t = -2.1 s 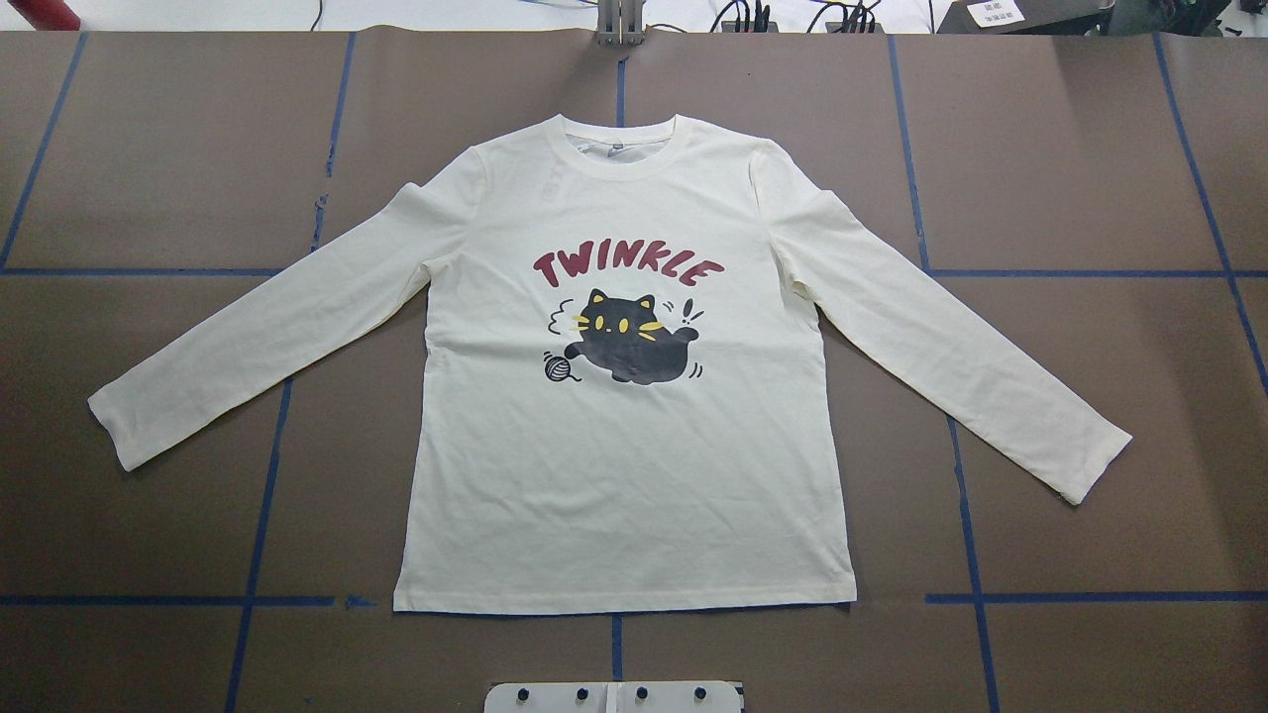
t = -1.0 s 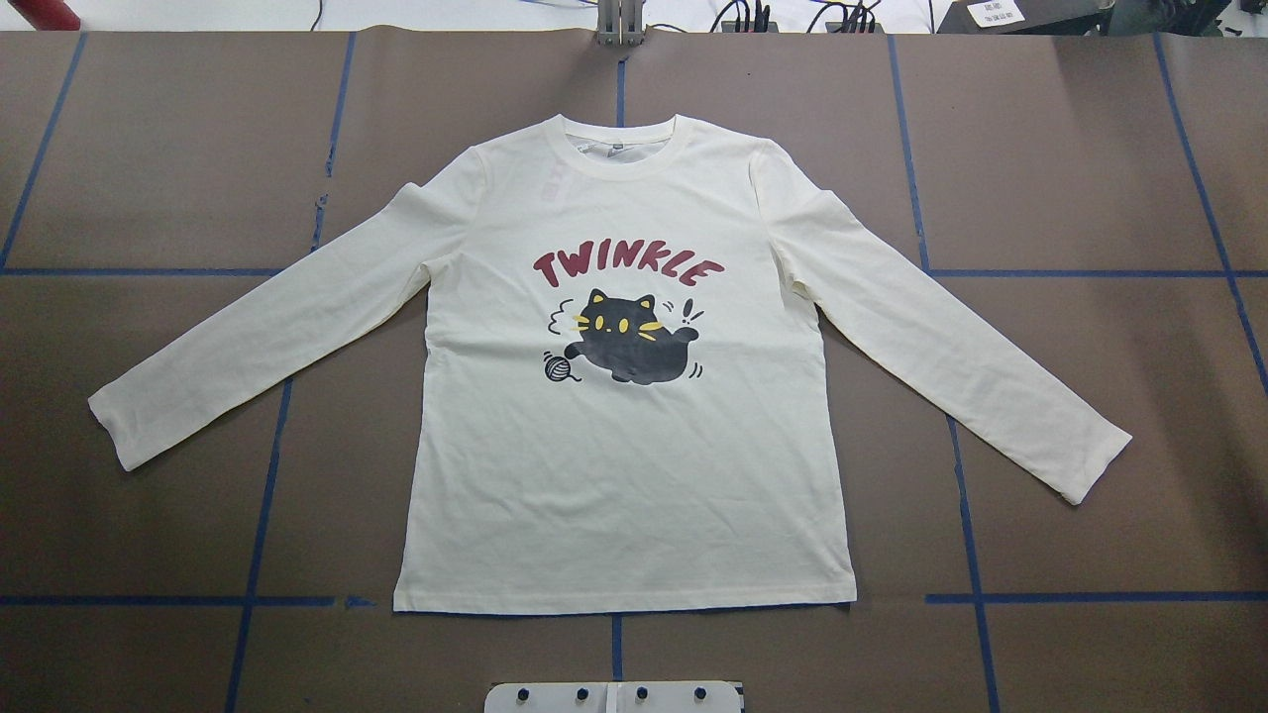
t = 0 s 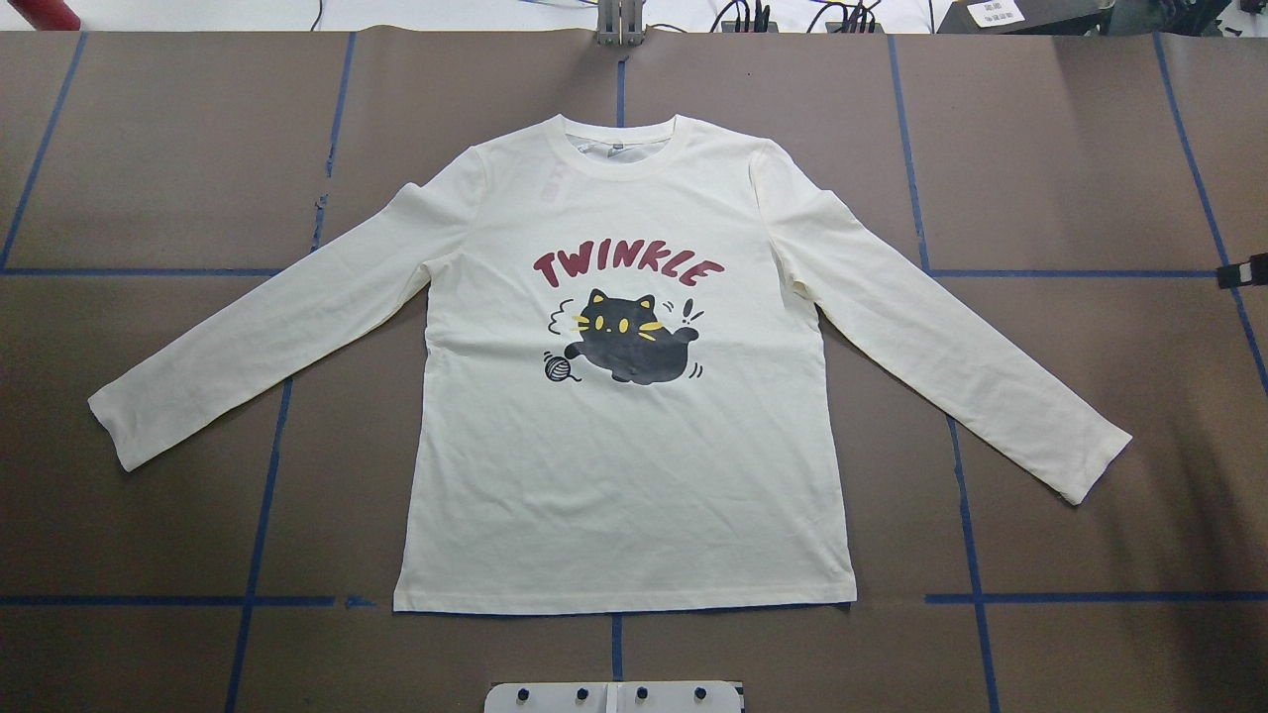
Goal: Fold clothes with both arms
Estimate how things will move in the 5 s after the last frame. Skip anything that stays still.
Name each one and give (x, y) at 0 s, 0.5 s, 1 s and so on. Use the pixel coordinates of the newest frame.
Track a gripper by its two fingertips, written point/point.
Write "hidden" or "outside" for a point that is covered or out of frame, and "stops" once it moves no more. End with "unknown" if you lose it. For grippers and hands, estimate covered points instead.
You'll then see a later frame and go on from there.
white long-sleeve shirt: (620, 364) (620, 364) (620, 364) (620, 364) (620, 364) (620, 364) (620, 364) (620, 364) (614, 362) (603, 357) (591, 355)
robot's right gripper: (1226, 274)/outside (1111, 371)/(1170, 381) (1095, 425)/(1140, 433) (1107, 432)/(1151, 439) (1108, 433)/(1148, 439) (1104, 430)/(1131, 435) (1111, 428)/(1111, 428) (1084, 402)/(1084, 402) (1024, 337)/(1024, 337) (928, 185)/(929, 185) (824, 48)/(825, 48)

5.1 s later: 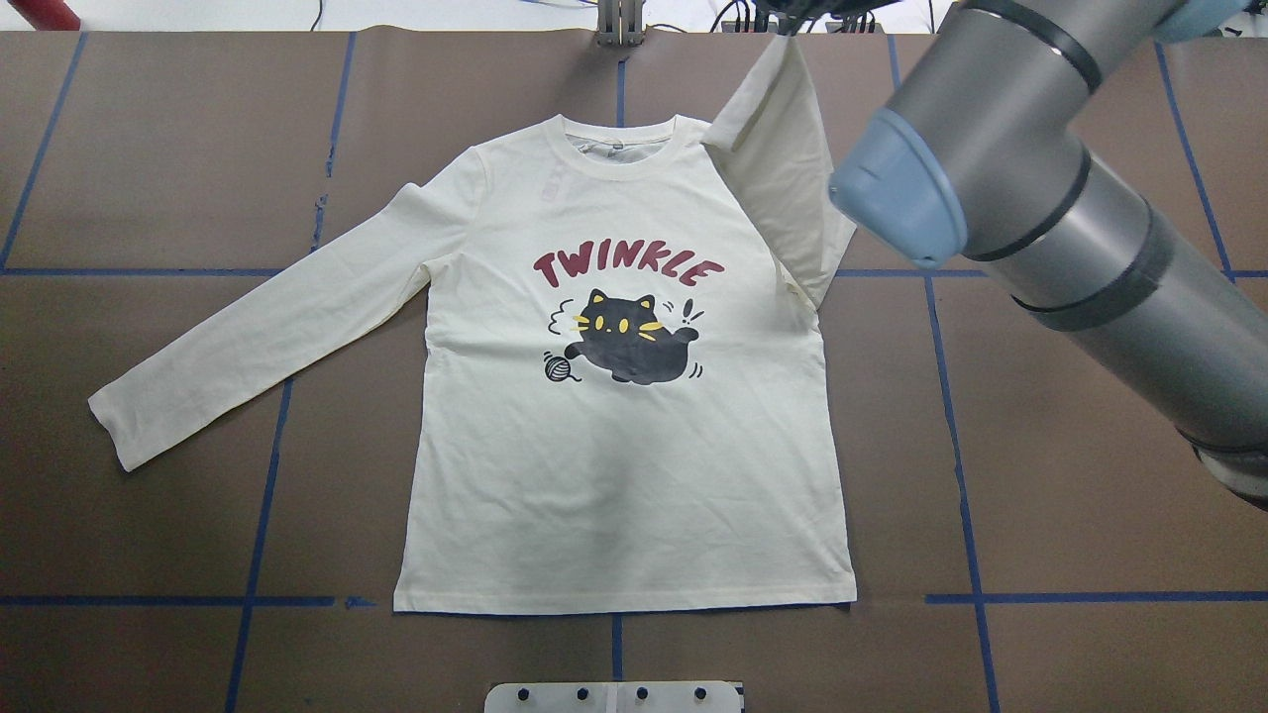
robot's left gripper: outside outside outside outside outside outside outside outside/(54, 265) (47, 336)/(106, 376) (79, 397)/(133, 441) (88, 412)/(140, 457)
robot's right gripper: (788, 30)/(789, 30) (601, 105)/(602, 105) (509, 186)/(509, 186) (465, 207)/(465, 207) (424, 198)/(462, 207) (420, 130)/(503, 148) (566, 48)/(654, 55) (795, 50)/(878, 46) (979, 121)/(1057, 104) (1030, 152)/(1108, 134) (1033, 154)/(1111, 137)

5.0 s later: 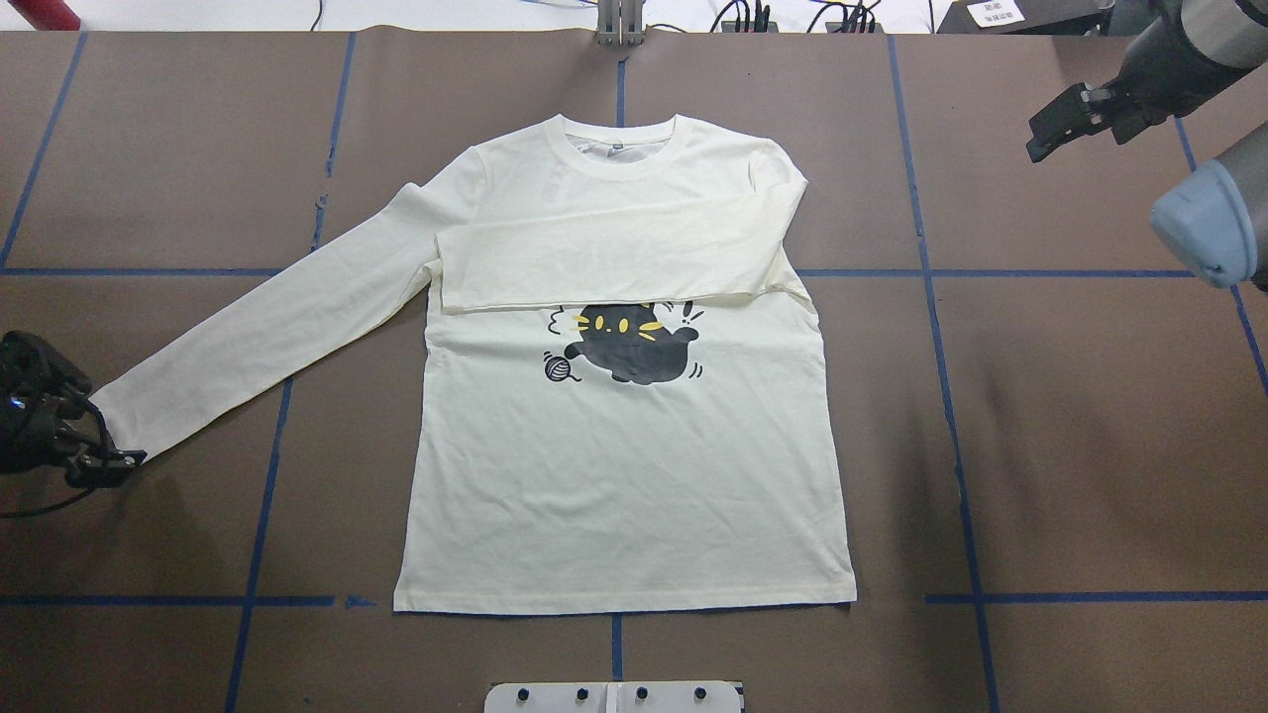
white long-sleeve shirt: (580, 368) (580, 368) (581, 368) (582, 368) (589, 367) (598, 365) (607, 364) (616, 363) (620, 367) stops
robot's left gripper: (87, 412)/(140, 457) (95, 422)/(146, 468) (108, 429)/(145, 462) (124, 437)/(136, 448) (136, 377)/(138, 379) (218, 260)/(220, 262) (350, 164)/(353, 166) (523, 84)/(525, 85) (645, 162)/(648, 164) (699, 220)/(701, 221) (741, 238)/(748, 239)

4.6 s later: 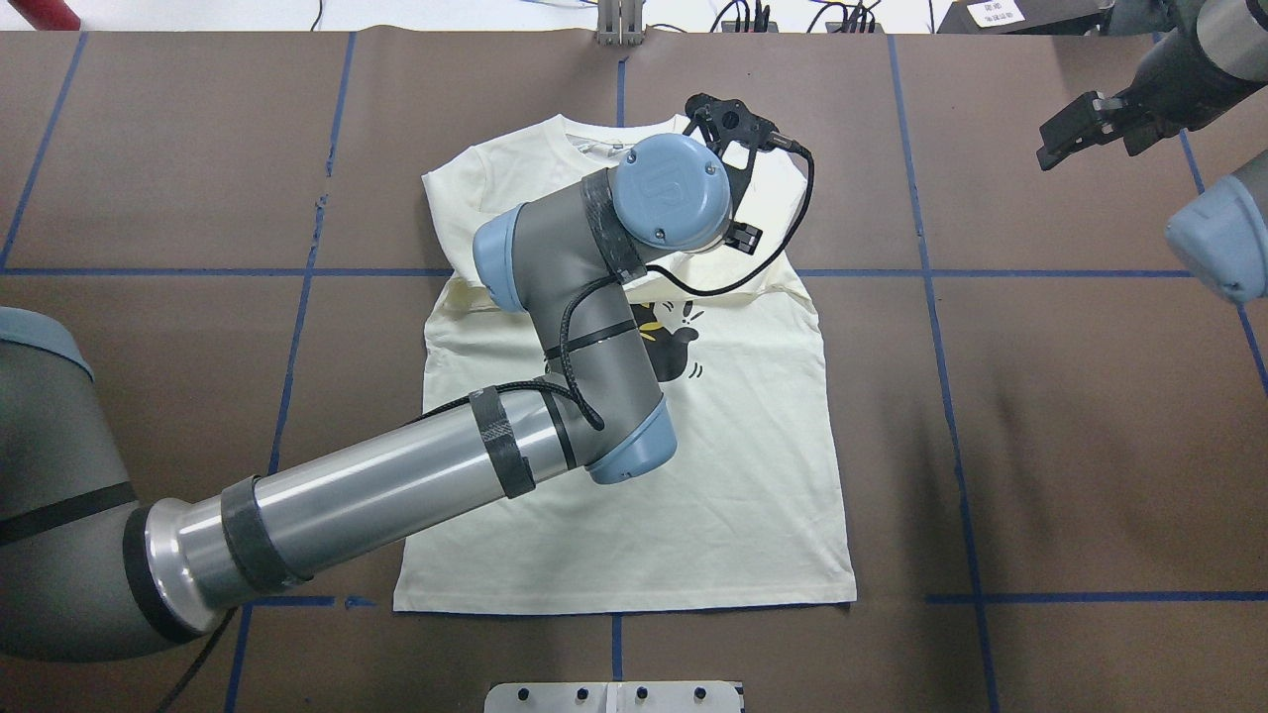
robot's left gripper: (705, 224)/(707, 225) (746, 239)/(755, 241) (730, 240)/(797, 243) (615, 267)/(691, 278) (456, 328)/(529, 342) (378, 423)/(439, 426) (384, 527)/(424, 526) (384, 572)/(419, 572) (390, 591)/(419, 591) (392, 595)/(418, 594) (397, 601)/(415, 601)
robot's right gripper: (1043, 162)/(1124, 148) (1042, 161)/(1123, 147) (1023, 160)/(1103, 146) (930, 199)/(1006, 204) (880, 331)/(959, 350) (838, 467)/(913, 494) (833, 501)/(902, 528) stops

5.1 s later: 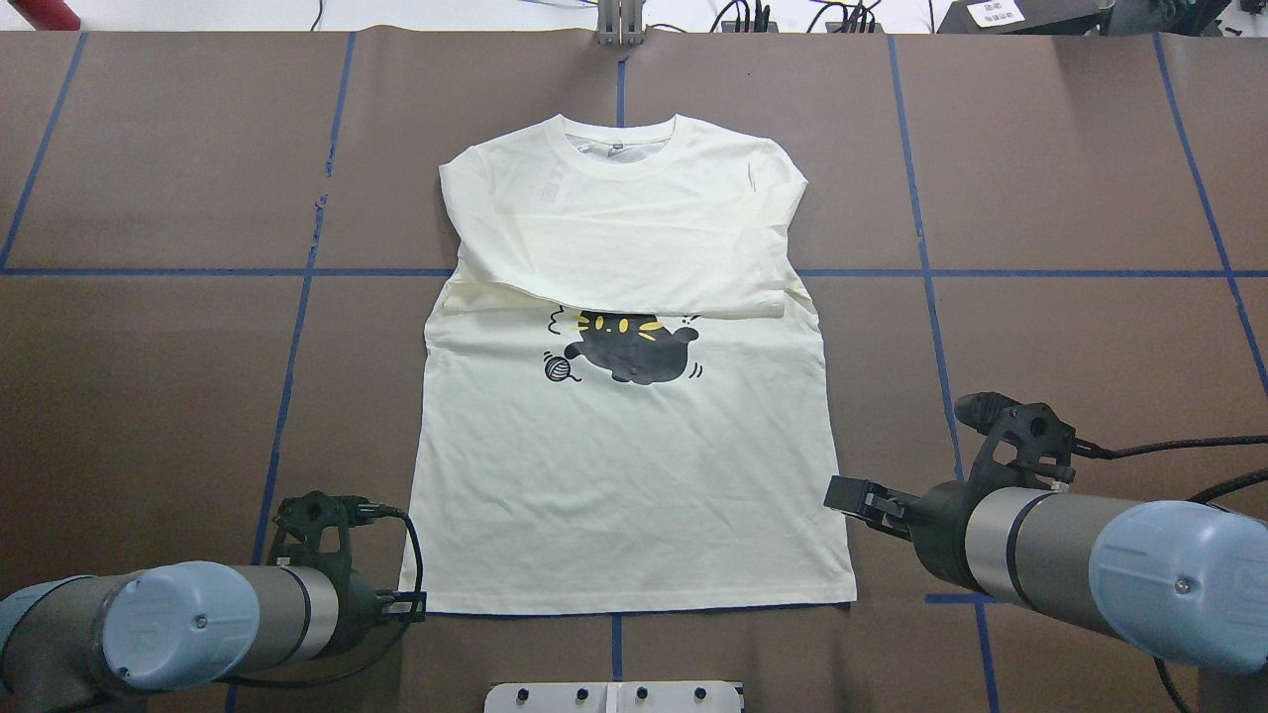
white long-sleeve shirt: (624, 374) (624, 374) (624, 374) (625, 373) (626, 372) (626, 372) (626, 372) (628, 377) (631, 395) (637, 445) (638, 411)
robot's left gripper: (398, 602)/(414, 601) (405, 600)/(407, 600) (413, 589)/(414, 589) (415, 571)/(417, 571) (414, 560)/(416, 560) (417, 559)/(418, 559) (417, 559)/(418, 559) (416, 559)/(418, 559) (394, 573)/(395, 573) (317, 580)/(319, 579) (346, 474)/(348, 474)
robot's right gripper: (832, 497)/(902, 525) (831, 497)/(902, 525) (850, 504)/(912, 531) (877, 531)/(918, 550) (852, 551)/(888, 567) (833, 556)/(863, 570) (832, 571)/(856, 582) (845, 580)/(846, 580) (882, 581)/(884, 582) (946, 595)/(948, 596) (920, 497)/(922, 498)

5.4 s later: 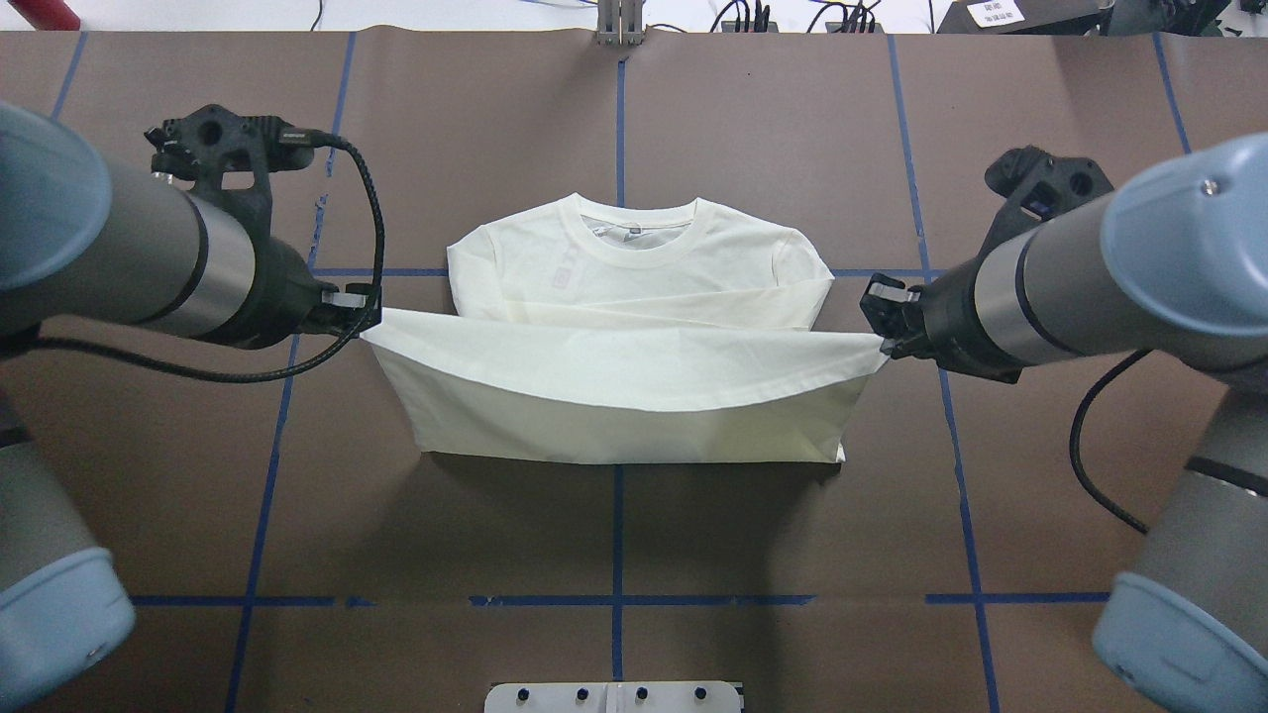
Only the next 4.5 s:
robot's left gripper: (351, 333)/(353, 333) (408, 265)/(410, 265) (438, 233)/(440, 233) (444, 227)/(446, 227) (437, 226)/(454, 228) (378, 267)/(449, 276) (342, 363)/(410, 369) (392, 431)/(415, 431) (418, 430)/(441, 429) (419, 431)/(442, 429)
robot's right gripper: (888, 354)/(890, 355) (879, 268)/(881, 269) (851, 244)/(852, 244) (836, 237)/(837, 237) (816, 225)/(836, 232) (797, 206)/(868, 220) stops

